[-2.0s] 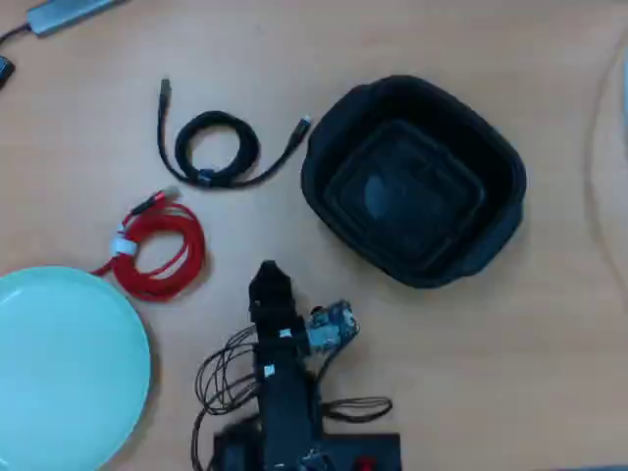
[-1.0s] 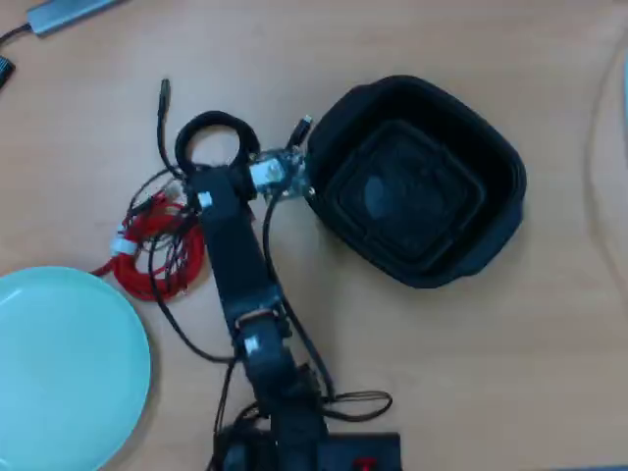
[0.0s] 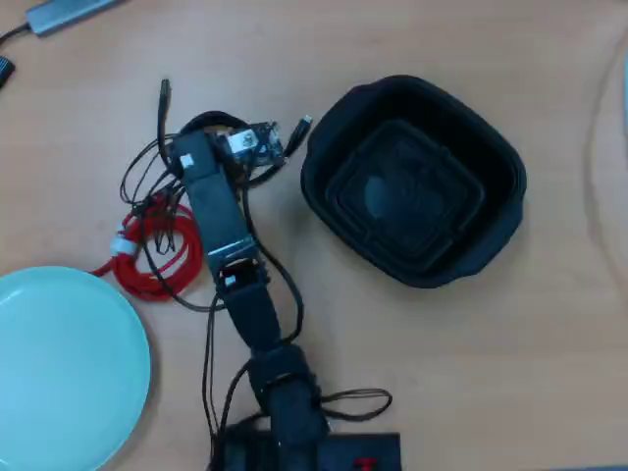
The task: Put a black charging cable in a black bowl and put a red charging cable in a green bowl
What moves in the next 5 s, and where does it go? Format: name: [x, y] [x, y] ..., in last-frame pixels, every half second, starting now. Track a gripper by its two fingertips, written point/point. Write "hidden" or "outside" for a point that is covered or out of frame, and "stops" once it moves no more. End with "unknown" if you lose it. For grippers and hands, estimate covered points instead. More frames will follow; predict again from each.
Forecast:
black charging cable: [222, 146] [222, 146] [221, 148] [220, 149] [219, 149] [218, 150] [199, 156] [195, 166] [239, 170] [292, 177] [339, 179]
gripper: [199, 176]/[214, 204] [190, 175]/[205, 203] [201, 173]/[214, 205] [210, 173]/[220, 201] [219, 186]/[221, 195] [212, 168]/[212, 170] [188, 163]/[188, 163] [170, 158]/[170, 158] [230, 143]/[230, 143] [285, 142]/[285, 142] [347, 152]/[347, 152]

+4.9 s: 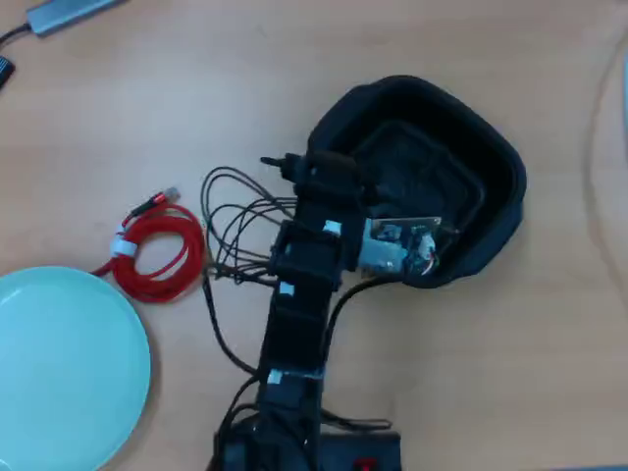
black charging cable: [331, 182] [373, 167] [400, 169] [412, 172] [416, 171] [420, 167] [416, 177] stops
gripper: [336, 150]/[336, 150] [378, 125]/[378, 125] [411, 144]/[411, 144] [417, 159]/[414, 164] [443, 113]/[410, 169] [420, 97]/[390, 158] [386, 86]/[362, 154] [216, 126]/[235, 189] [153, 194]/[195, 238] [69, 227]/[129, 261] [50, 228]/[106, 260]

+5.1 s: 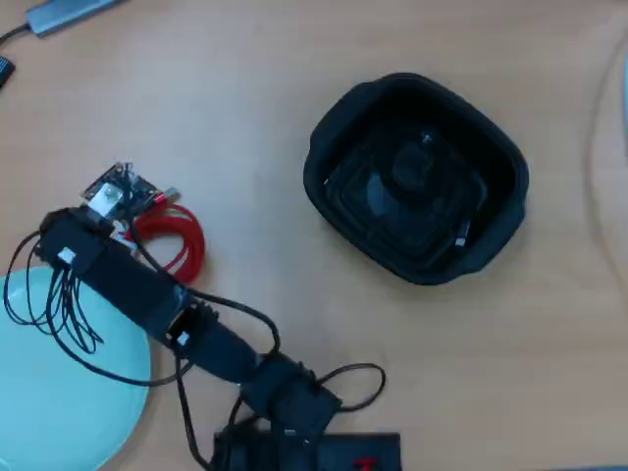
red charging cable: [156, 249] [156, 249] [157, 249] [159, 248] [144, 262] [101, 312] [68, 343] [53, 355] [44, 361] [36, 365] [35, 366]
gripper: [54, 227]/[108, 260] [77, 225]/[123, 257] [99, 232]/[141, 260] [133, 254]/[137, 256] [117, 223]/[121, 227] [48, 314]/[54, 316] [8, 350]/[15, 351] outside outside/[3, 369] [20, 325]/[65, 332] [108, 211]/[126, 225]

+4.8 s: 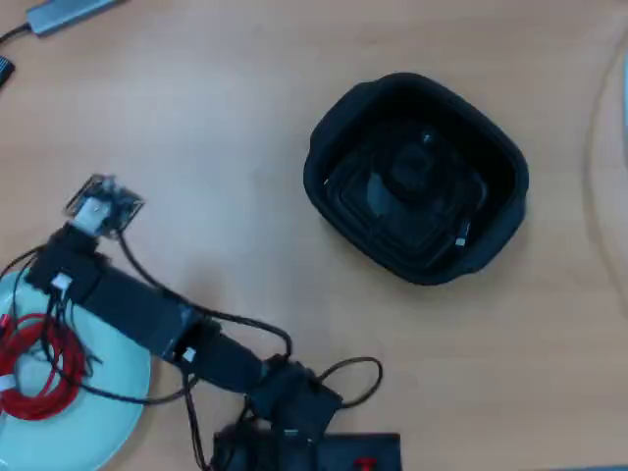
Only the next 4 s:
gripper: [63, 261]/[86, 271] [146, 171]/[174, 198] [215, 220]/[236, 249] [252, 245]/[266, 278] [271, 263]/[280, 294] [275, 282]/[283, 312] stops

